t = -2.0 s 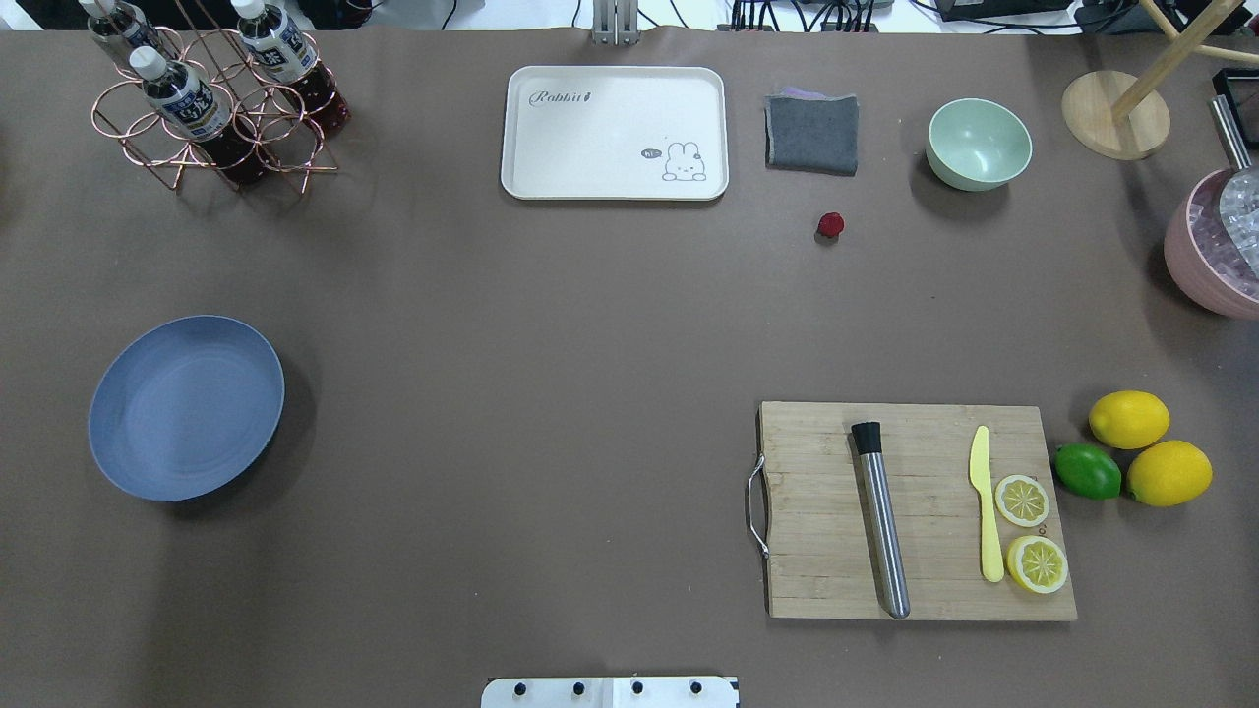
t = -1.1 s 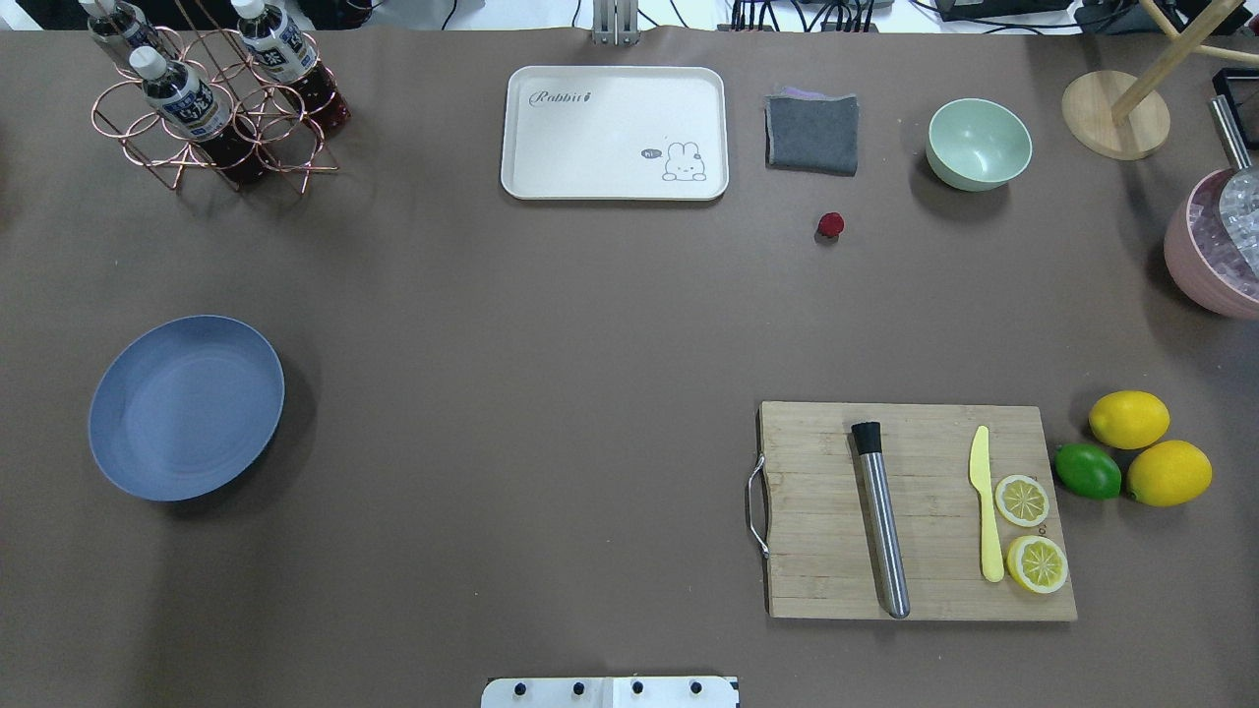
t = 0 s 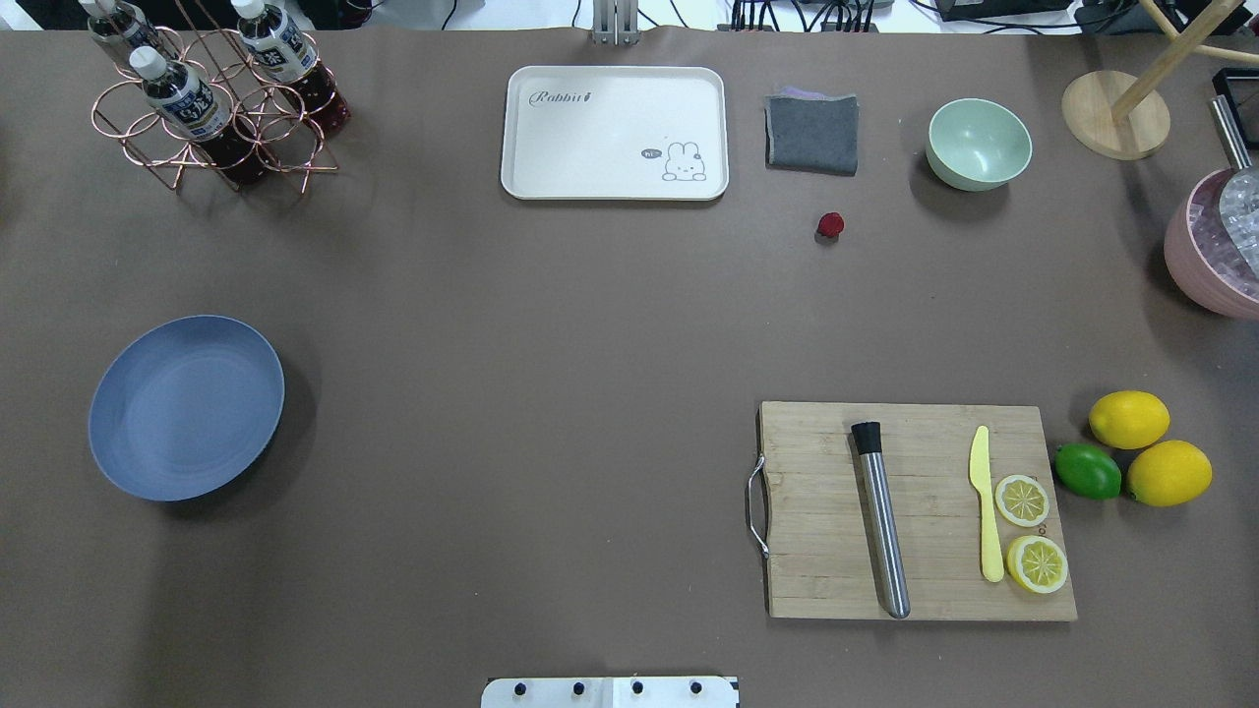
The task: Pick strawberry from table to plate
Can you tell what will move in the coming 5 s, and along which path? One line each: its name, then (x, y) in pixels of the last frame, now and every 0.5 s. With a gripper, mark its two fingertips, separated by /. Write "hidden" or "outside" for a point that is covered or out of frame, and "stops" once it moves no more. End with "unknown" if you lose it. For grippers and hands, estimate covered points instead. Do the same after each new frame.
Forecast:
blue plate: (187, 407) (187, 407) (187, 407) (187, 407) (187, 407) (187, 407) (187, 407) (187, 407) (187, 407) (192, 403) (244, 381)
robot's left gripper: outside outside outside outside outside outside outside/(39, 334) (70, 364)/(135, 360) (96, 391)/(156, 385) (120, 398)/(152, 395) (158, 402)/(165, 401)
robot's right gripper: outside outside outside outside outside outside outside (1196, 284)/outside (1173, 281)/(1245, 281) (1175, 285)/(1247, 284) (1166, 275)/(1238, 275)

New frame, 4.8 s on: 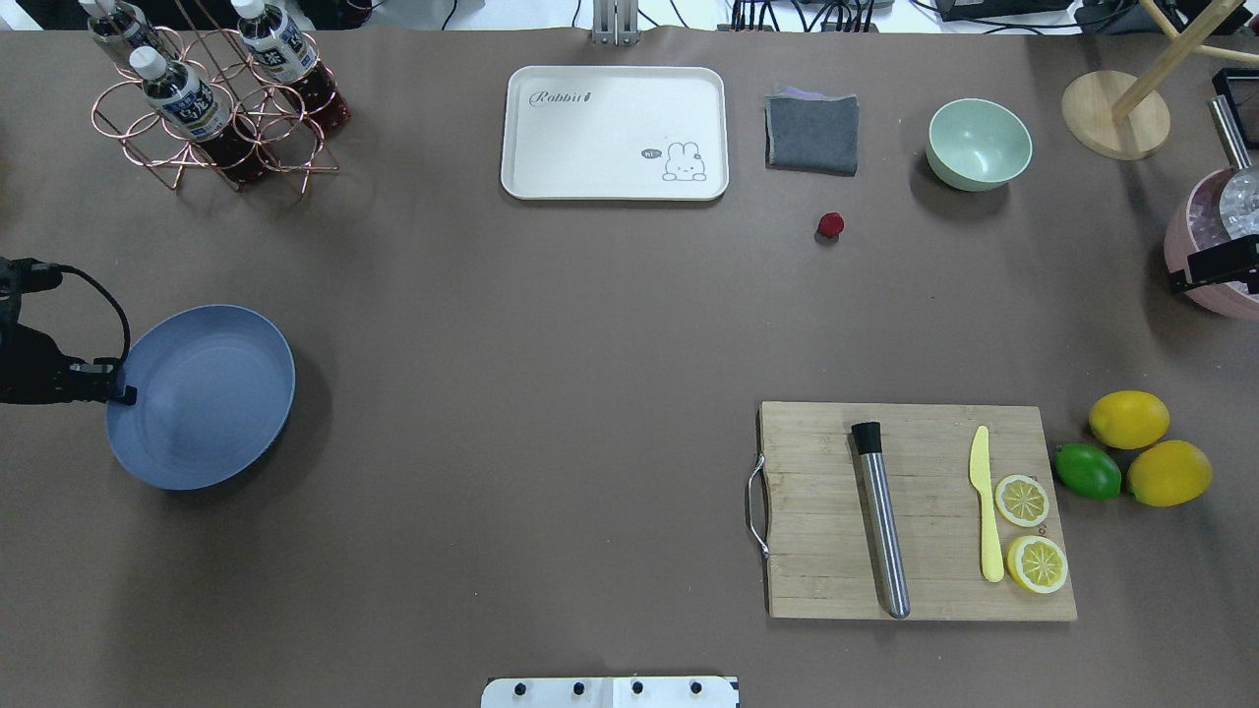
blue plate: (201, 397) (289, 363) (463, 345) (557, 370) (591, 394) (625, 418) (639, 429) stops
red strawberry: (830, 226) (830, 226) (830, 226) (830, 226) (830, 226) (830, 226) (830, 226) (806, 218) (739, 263) (656, 336) (629, 395)
robot's left gripper: (142, 402)/(150, 401) (202, 378)/(206, 377) (377, 364)/(381, 362) (512, 413)/(515, 412) (547, 440)/(550, 438) (555, 446)/(559, 445) (544, 450)/(576, 438) (504, 420)/(569, 393) (427, 355)/(491, 324) (268, 278)/(339, 261) (175, 239)/(246, 227)
robot's right gripper: (1174, 283)/(1246, 283) (1128, 251)/(1199, 252) (997, 215)/(1067, 219) (908, 206)/(976, 210) (844, 219)/(911, 220) (814, 222)/(876, 221) (809, 221)/(861, 219) (805, 212)/(823, 212) (721, 225)/(740, 227) (630, 347)/(649, 349) (623, 415)/(642, 416)

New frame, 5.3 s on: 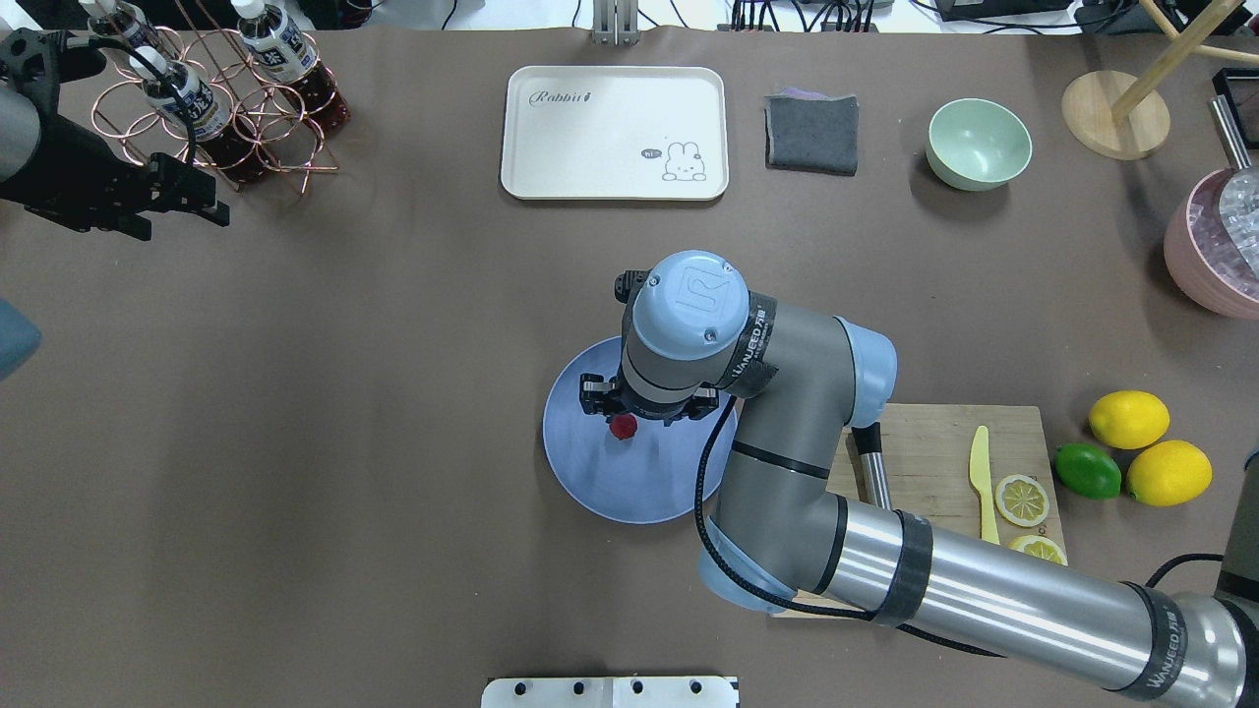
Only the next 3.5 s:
robot's left gripper: (168, 236)/(239, 224) (64, 192)/(141, 192) outside outside outside outside outside outside
robot's right gripper: (615, 414)/(665, 417) (739, 296)/(820, 299) (1083, 193)/(1165, 175) outside outside outside outside outside

